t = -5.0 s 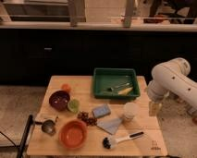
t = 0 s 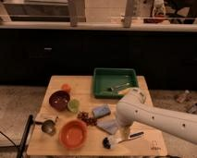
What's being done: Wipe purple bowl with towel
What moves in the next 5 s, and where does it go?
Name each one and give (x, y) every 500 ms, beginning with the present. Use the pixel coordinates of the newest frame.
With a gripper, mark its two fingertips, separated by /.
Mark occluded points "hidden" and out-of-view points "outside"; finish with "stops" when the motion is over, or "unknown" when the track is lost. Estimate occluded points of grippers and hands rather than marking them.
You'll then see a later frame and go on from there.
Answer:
robot's right gripper: (125, 138)/(116, 115) (124, 139)/(115, 116) (123, 140)/(115, 117) (122, 140)/(114, 118) (121, 140)/(114, 118) (120, 141)/(114, 119) (120, 141)/(114, 119) (121, 141)/(115, 119) (120, 140)/(115, 119) (121, 138)/(113, 117) (121, 136)/(112, 116)

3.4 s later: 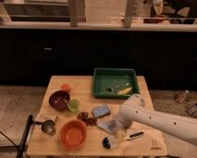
blue-gray towel: (110, 125) (110, 125) (110, 125) (110, 125) (110, 125) (110, 125) (110, 125) (112, 124) (109, 122) (105, 120) (102, 117)
robot's right gripper: (121, 141)/(115, 119) (121, 141)/(115, 119) (121, 138)/(114, 118) (121, 136)/(112, 116) (119, 135)/(110, 115) (118, 134)/(108, 115) (117, 135)/(110, 118) (115, 129)/(112, 124) (114, 125)/(114, 124) (114, 123)/(113, 122) (112, 120)/(111, 119)

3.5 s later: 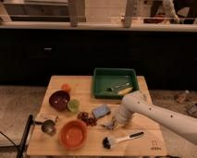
blue-gray towel: (112, 124) (109, 122) (105, 120) (102, 117) (99, 115) (96, 113) (92, 110) (88, 110) (83, 110) (78, 110) (73, 109)
robot's right gripper: (115, 129)/(112, 124) (114, 125)/(114, 124) (114, 123)/(113, 122) (112, 120)/(111, 119) (106, 117)/(105, 115) (102, 114)/(102, 113) (97, 112)/(96, 111) (91, 111)/(90, 110) (86, 111)/(85, 110) (83, 111)/(82, 109) (80, 110)/(79, 109)

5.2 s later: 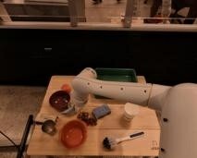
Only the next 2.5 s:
blue-gray towel: (71, 109) (70, 109) (68, 108) (62, 104) (59, 102) (58, 99)
robot's right gripper: (78, 110)/(77, 109) (76, 111)/(75, 110) (74, 110)/(73, 109) (68, 105)/(67, 104) (65, 101)/(64, 100) (62, 99)/(62, 98)

